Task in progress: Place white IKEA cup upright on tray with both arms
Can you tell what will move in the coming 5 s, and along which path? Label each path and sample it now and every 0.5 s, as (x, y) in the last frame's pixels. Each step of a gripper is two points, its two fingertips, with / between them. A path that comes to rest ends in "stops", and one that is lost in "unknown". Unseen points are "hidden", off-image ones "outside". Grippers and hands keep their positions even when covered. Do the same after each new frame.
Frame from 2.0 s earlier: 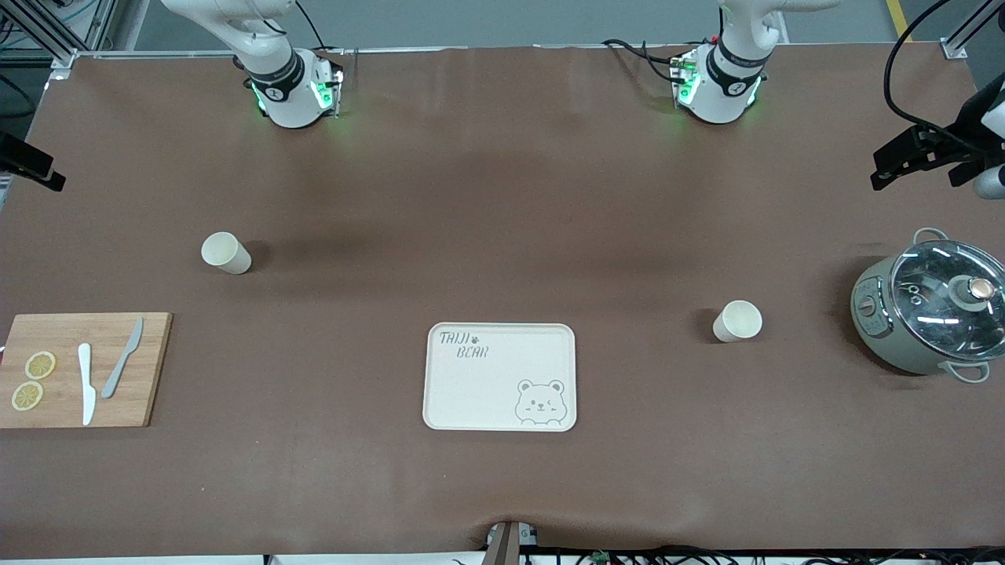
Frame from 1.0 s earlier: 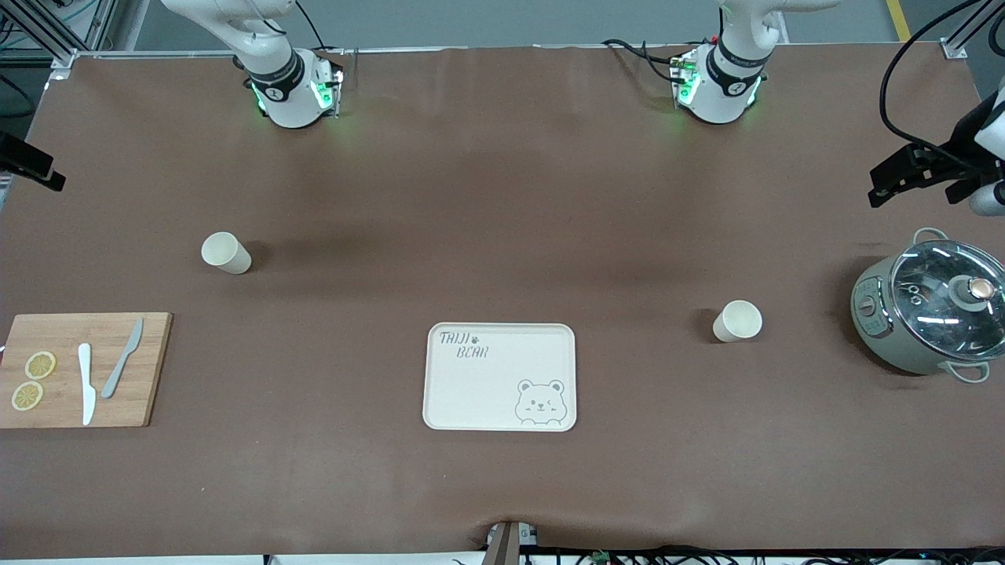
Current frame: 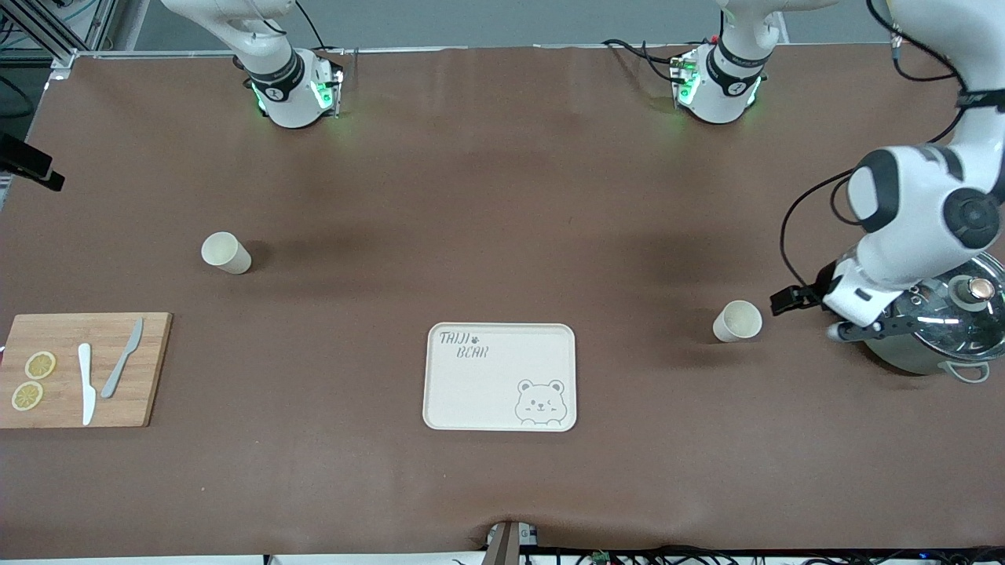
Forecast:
white cup: (738, 322) (737, 322) (736, 322) (729, 322) (705, 323) (658, 325) (605, 328) (553, 331) (545, 335) stops
robot's left gripper: (778, 310)/(823, 305) (748, 317)/(779, 312) (749, 316)/(757, 315) (748, 323)/(749, 322) (727, 324)/(728, 324) (671, 318)/(673, 317) (594, 319)/(596, 319) (552, 319)/(554, 319) (551, 338)/(553, 337) (559, 356)/(573, 345) (575, 380)/(607, 352)
robot's right gripper: outside/(59, 185) outside/(59, 185) outside/(59, 185) outside/(58, 185) outside/(60, 198) outside/(54, 209) (10, 240)/(74, 250) (76, 275)/(128, 282) (135, 261)/(175, 271) (170, 249)/(207, 258) (189, 249)/(213, 255)

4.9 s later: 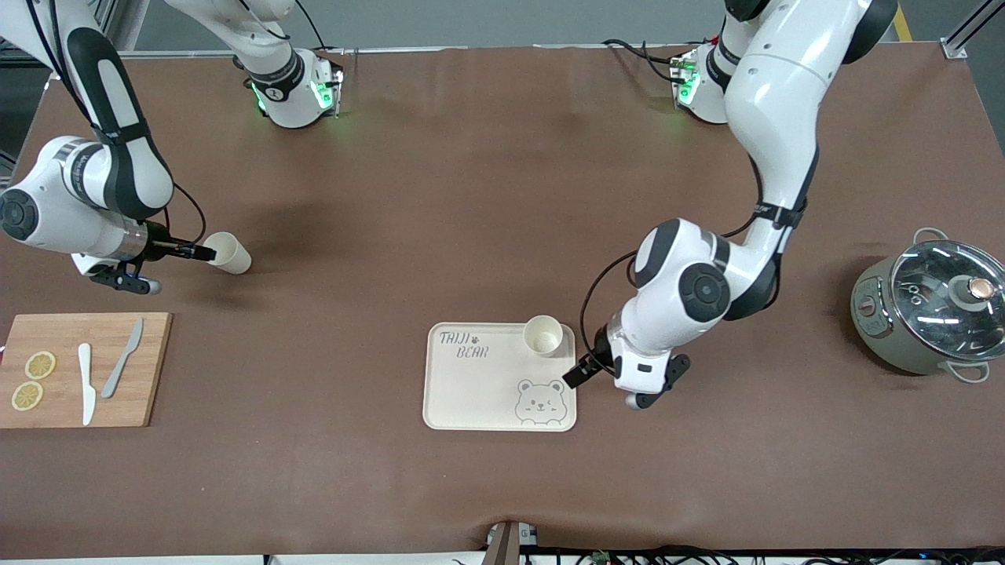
white cup: (226, 253) (226, 253) (225, 256) (263, 292) (302, 330) (398, 350) (446, 353) stops
robot's left gripper: (568, 378)/(599, 351) (650, 381)/(683, 349) (796, 342)/(835, 316) (900, 314)/(953, 290) (907, 285)/(967, 265) (919, 227)/(988, 212) (884, 193)/(953, 182) (862, 180)/(930, 173) stops
robot's right gripper: (187, 248)/(212, 255) (203, 248)/(214, 250) (206, 250)/(207, 251) (197, 281)/(198, 281) (282, 324)/(283, 324) (393, 342)/(394, 342) (433, 342)/(434, 343) (428, 340)/(438, 349) (401, 324)/(435, 352) (259, 301)/(296, 337) (149, 258)/(197, 278)

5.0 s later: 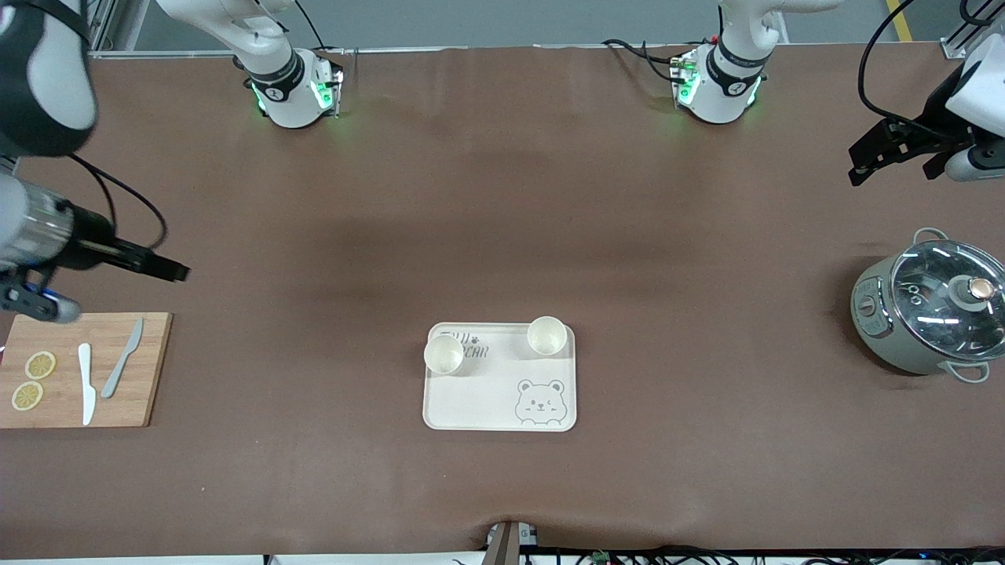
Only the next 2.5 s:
robot's left gripper: (855, 180)/(923, 174) (855, 181)/(922, 175) (855, 181)/(922, 174) (856, 179)/(924, 173) (860, 168)/(929, 161) (868, 160)/(938, 153)
robot's right gripper: (135, 254)/(183, 273) (60, 186)/(115, 196) (43, 185)/(108, 194) (13, 193)/(80, 205) (20, 191)/(82, 203) (21, 191)/(82, 203)

